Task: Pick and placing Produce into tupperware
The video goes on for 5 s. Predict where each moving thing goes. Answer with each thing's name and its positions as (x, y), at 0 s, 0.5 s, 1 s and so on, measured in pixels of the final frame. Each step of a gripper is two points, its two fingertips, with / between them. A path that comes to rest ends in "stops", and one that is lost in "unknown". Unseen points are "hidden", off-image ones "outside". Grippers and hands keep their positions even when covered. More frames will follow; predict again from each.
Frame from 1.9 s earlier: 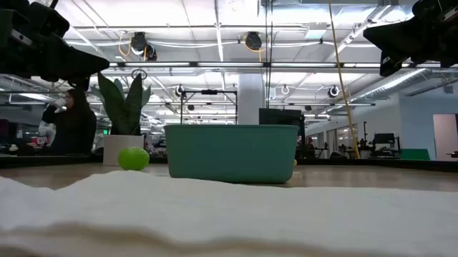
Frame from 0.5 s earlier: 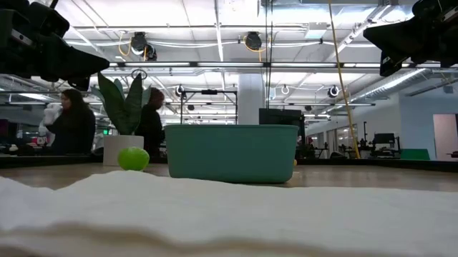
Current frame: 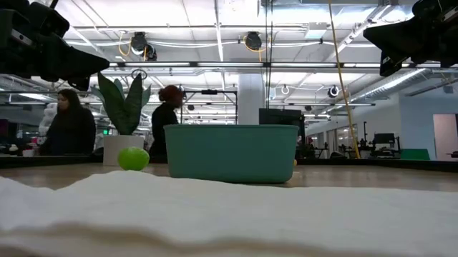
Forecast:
robot's left gripper: (108, 64)/(106, 63) (108, 64)/(106, 63) (108, 64)/(106, 63) (108, 64)/(106, 63) (109, 59)/(107, 58) (110, 45)/(109, 43) (111, 49)/(109, 48) (110, 19)/(109, 17) outside outside outside

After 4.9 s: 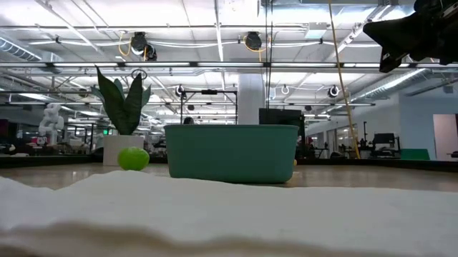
robot's left gripper: outside outside (170, 2)/(170, 1) (164, 31)/(164, 30) (165, 39)/(164, 38) (162, 47)/(162, 46) (162, 44)/(162, 43) (160, 36)/(159, 35) (149, 53)/(148, 52) (148, 54)/(148, 53) (149, 57)/(143, 44)

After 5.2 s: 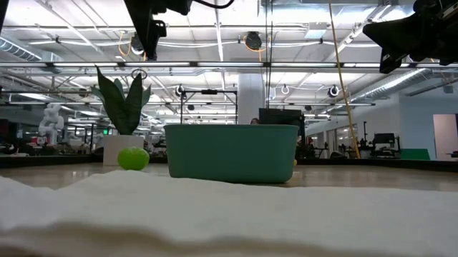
robot's left gripper: (150, 59)/(143, 41) (145, 69)/(136, 59) (154, 104)/(140, 99) (153, 119)/(143, 111) (151, 131)/(136, 126) (149, 139)/(136, 137) (142, 151)/(128, 152) (145, 157)/(131, 159) (146, 157)/(132, 159) (135, 168)/(121, 175) (134, 171)/(120, 178)

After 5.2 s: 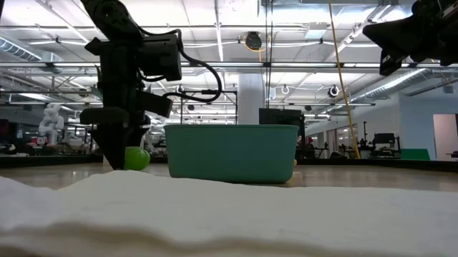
green lime: (134, 158) (134, 158) (133, 158) (133, 157) (141, 137) (154, 95) (156, 69) (153, 52) (147, 24) (135, 0) (128, 1)
robot's left gripper: (135, 171)/(121, 178) (145, 170)/(121, 178) (148, 170)/(121, 179) (141, 172)/(124, 177) (153, 146)/(137, 150) (165, 105)/(150, 105) (165, 77)/(151, 74) (162, 74)/(150, 69) (161, 31)/(152, 21) (145, 1)/outside outside

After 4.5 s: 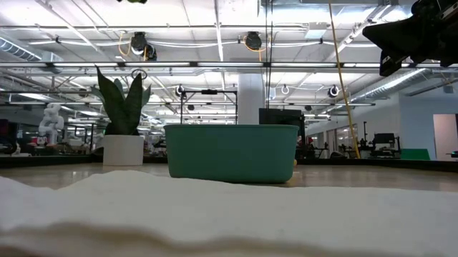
green lime: (135, 0) (128, 1) (121, 2) (123, 5) (129, 9) (144, 9) (158, 16) (172, 47) (186, 78) (202, 99) (217, 109)
robot's left gripper: (145, 1)/outside outside (126, 7)/outside (137, 16)/outside (140, 21)/(137, 4) (149, 27)/(147, 10) (176, 22)/(172, 1) (200, 31)/(196, 7) (211, 69)/(206, 46) (209, 123)/(206, 104) (225, 136)/(217, 123)

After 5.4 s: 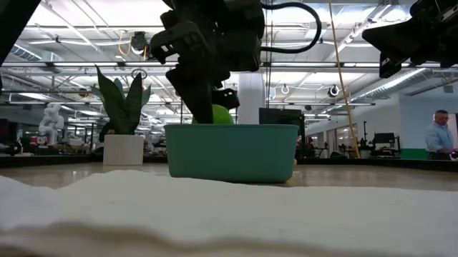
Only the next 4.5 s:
green lime: (213, 122) (213, 124) (212, 127) (210, 138) hidden hidden hidden hidden hidden hidden
teal plastic container: (231, 153) (231, 153) (231, 153) (231, 153) (231, 153) (227, 153) stops
robot's left gripper: (223, 142)/(209, 131) (224, 143)/(207, 133) (227, 142)/(204, 134) (226, 151)/(200, 147) (232, 153)/(203, 153) (224, 161)/(194, 159) (226, 160)/(195, 159) (226, 176)/(196, 177) (228, 177)/(193, 177) (238, 143)/(206, 141)

